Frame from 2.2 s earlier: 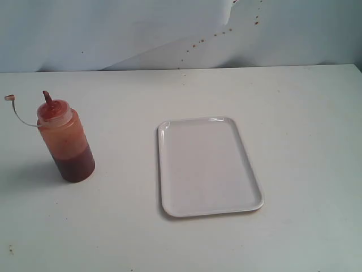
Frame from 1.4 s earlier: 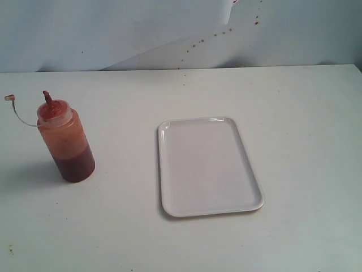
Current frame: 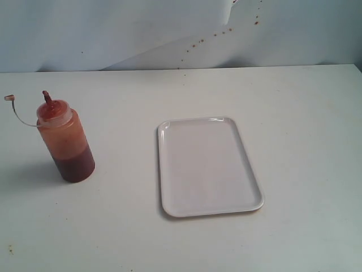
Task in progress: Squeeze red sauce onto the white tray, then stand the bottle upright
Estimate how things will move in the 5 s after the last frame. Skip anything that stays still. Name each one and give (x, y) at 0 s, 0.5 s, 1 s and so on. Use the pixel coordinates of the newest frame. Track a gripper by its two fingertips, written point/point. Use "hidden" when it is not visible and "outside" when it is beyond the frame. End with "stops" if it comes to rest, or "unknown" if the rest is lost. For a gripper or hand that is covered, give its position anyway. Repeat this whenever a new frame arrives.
red sauce squeeze bottle: (66, 142) (65, 142) (65, 142) (66, 142) (66, 142) (66, 142) (66, 142) (66, 142) (68, 140) (72, 138) (75, 135)
robot's left gripper: outside outside outside (53, 153)/(53, 153) (58, 159)/(58, 159) (59, 167)/(59, 167) (56, 176)/(56, 176) (36, 172)/(77, 179) (56, 159)/(96, 171) (74, 148)/(110, 162) (79, 140)/(114, 156)

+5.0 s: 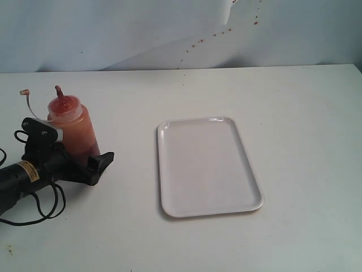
red sauce squeeze bottle: (75, 135) (75, 135) (75, 135) (76, 135) (80, 134) (76, 126) (67, 114) (94, 112) (137, 104) (141, 91) (150, 99)
robot's left gripper: (79, 140)/(114, 156) (79, 139)/(114, 156) (78, 139)/(113, 156) (82, 140)/(108, 153) (83, 141)/(107, 152) (79, 136)/(103, 153) (73, 116)/(100, 134) (76, 114)/(102, 138) (136, 69)/(147, 102) (127, 55)/(126, 85) (140, 70)/(134, 93)
robot's right gripper: outside outside outside outside outside outside outside outside outside outside (322, 89)/(322, 89)

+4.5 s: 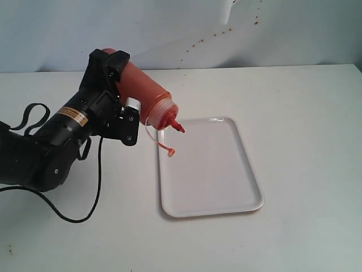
red sauce squeeze bottle: (141, 91) (150, 99) (158, 108) (167, 116) (167, 113) (167, 113) (167, 113) (166, 111) (165, 110) stops
robot's left gripper: (127, 55)/(126, 85) (140, 70)/(134, 93) (151, 73)/(142, 94) (171, 80)/(158, 98) (172, 77)/(159, 95) (172, 77)/(159, 95) (172, 77)/(159, 95) (171, 77)/(158, 95) (169, 75)/(157, 93) (169, 75)/(156, 93) (166, 73)/(154, 92)
robot's right gripper: outside (322, 89)/(322, 89) (246, 87)/(246, 87) (238, 77)/(238, 77) (207, 106)/(236, 84) (166, 110)/(196, 89) (162, 120)/(192, 100) (156, 123)/(181, 105) (157, 122)/(179, 105) (156, 123)/(183, 103) (151, 126)/(183, 102)

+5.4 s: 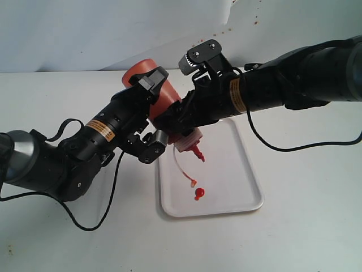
robot's right gripper: (158, 121)/(181, 105) (159, 120)/(180, 105) (159, 120)/(180, 105) (152, 114)/(186, 90) (151, 105)/(186, 80) (164, 61)/(178, 51) (258, 41)/(259, 41) (274, 74)/(274, 74) (265, 114)/(265, 114) (251, 96)/(251, 96) (216, 104)/(236, 92)

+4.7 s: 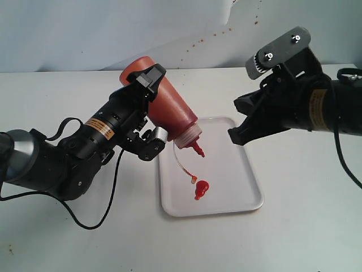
red sauce squeeze bottle: (162, 102) (162, 102) (162, 102) (162, 101) (162, 100) (163, 100) (155, 97) (136, 96) (124, 108) (111, 121) (98, 119)
robot's left gripper: (163, 68)/(152, 88) (163, 68)/(152, 88) (163, 68)/(152, 88) (162, 68)/(151, 89) (162, 68)/(151, 88) (163, 69)/(152, 89) (155, 66)/(145, 87) (126, 62)/(125, 89) (83, 93)/(106, 122) (85, 116)/(112, 142) (83, 115)/(112, 138)
robot's right gripper: (237, 103)/(237, 103) (186, 112)/(228, 92) (167, 127)/(202, 107) (173, 127)/(196, 114) (171, 128)/(194, 114) (163, 130)/(196, 102) (194, 65)/(233, 46) (310, 56)/(310, 56) (320, 64)/(320, 64) (296, 71)/(296, 71) (284, 105)/(284, 105)

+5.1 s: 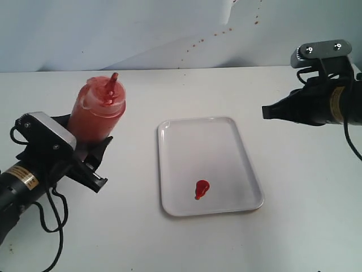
red sauce squeeze bottle: (95, 118) (72, 117) (89, 122) (103, 128) (106, 130) (104, 129) (102, 126) (100, 123) (100, 124) (101, 129) (103, 133)
robot's left gripper: (83, 115)/(112, 138) (73, 121)/(100, 140) (100, 125)/(120, 151) (110, 132)/(127, 154) (112, 135)/(129, 157) (112, 134)/(129, 156) (108, 131)/(126, 151) (105, 126)/(125, 146) (109, 128)/(128, 146) (110, 136)/(128, 151) (111, 138)/(129, 152)
robot's right gripper: (282, 105)/(282, 105) (225, 86)/(225, 86) (200, 102)/(201, 102) (152, 162)/(175, 119) (111, 140)/(146, 92) (82, 136)/(122, 98) (82, 123)/(112, 102) (82, 119)/(112, 97) (86, 124)/(115, 104) (87, 128)/(116, 109) (82, 132)/(110, 112)

